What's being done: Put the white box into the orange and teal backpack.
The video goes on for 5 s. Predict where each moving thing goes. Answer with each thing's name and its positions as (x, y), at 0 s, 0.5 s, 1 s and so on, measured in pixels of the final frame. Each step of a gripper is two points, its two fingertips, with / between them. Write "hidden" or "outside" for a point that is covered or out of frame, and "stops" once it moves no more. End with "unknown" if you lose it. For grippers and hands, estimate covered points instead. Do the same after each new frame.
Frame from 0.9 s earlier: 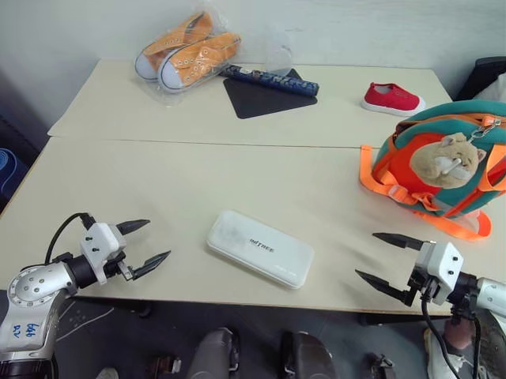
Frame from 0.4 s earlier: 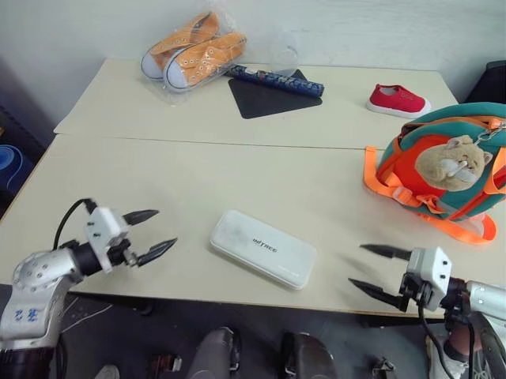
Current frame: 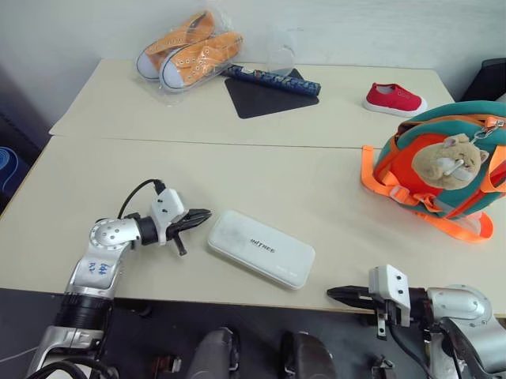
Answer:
white box: (261, 249) (272, 257) (287, 252) (287, 252) (281, 250) (276, 250) (269, 212) (259, 209) (217, 185) (201, 144) (220, 123)
orange and teal backpack: (448, 162) (448, 162) (448, 162) (448, 162) (448, 162) (448, 162) (448, 162) (440, 154) (391, 156) (352, 171) (341, 182)
tan plush keychain: (448, 162) (448, 162) (448, 162) (448, 162) (448, 162) (448, 162) (448, 162) (422, 144) (331, 145) (302, 175) (307, 196)
left gripper: (210, 211)/(212, 214) (224, 230)/(224, 233) (218, 236)/(223, 244) (225, 238)/(220, 240) (263, 238)/(252, 247) (262, 246)/(255, 247) (248, 220)/(243, 209) (241, 219)/(235, 207) (207, 194)/(200, 187) (192, 160)/(183, 156) (205, 146)/(195, 139)
right gripper: (327, 291)/(327, 294) (324, 272)/(324, 276) (346, 252)/(346, 254) (347, 257)/(347, 260) (331, 249)/(331, 253) (331, 249)/(330, 261) (482, 231)/(447, 244) (442, 178)/(419, 186) (347, 178)/(329, 187) (334, 199)/(319, 211) (348, 209)/(333, 222)

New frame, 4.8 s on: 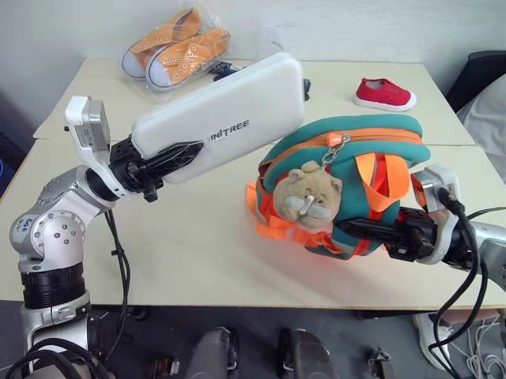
white box: (219, 118) (222, 130) (225, 141) (244, 152) (288, 158) hidden hidden hidden hidden hidden hidden
orange and teal backpack: (340, 182) (343, 182) (346, 181) (348, 180) (349, 177) (349, 172) (349, 170) (349, 170) (347, 168) (345, 165) (345, 164)
tan plush keychain: (308, 197) (307, 195) (307, 192) (307, 190) (307, 187) (306, 181) (308, 176) (304, 167) (276, 153) (240, 162) (247, 192)
left gripper: (204, 143)/(194, 137) (206, 150)/(198, 142) (208, 158)/(202, 147) (224, 165)/(220, 152) (276, 169)/(276, 153) (304, 172)/(305, 152) (245, 188)/(248, 139) (290, 189)/(290, 147) (265, 161)/(262, 146) (231, 171)/(229, 158) (212, 220)/(207, 193)
right gripper: (348, 210)/(333, 223) (348, 208)/(333, 221) (349, 207)/(334, 219) (347, 205)/(332, 217) (344, 204)/(329, 216) (342, 201)/(327, 212) (342, 196)/(327, 207) (341, 196)/(326, 207) (345, 196)/(330, 207) (357, 193)/(342, 205) (377, 210)/(360, 233)

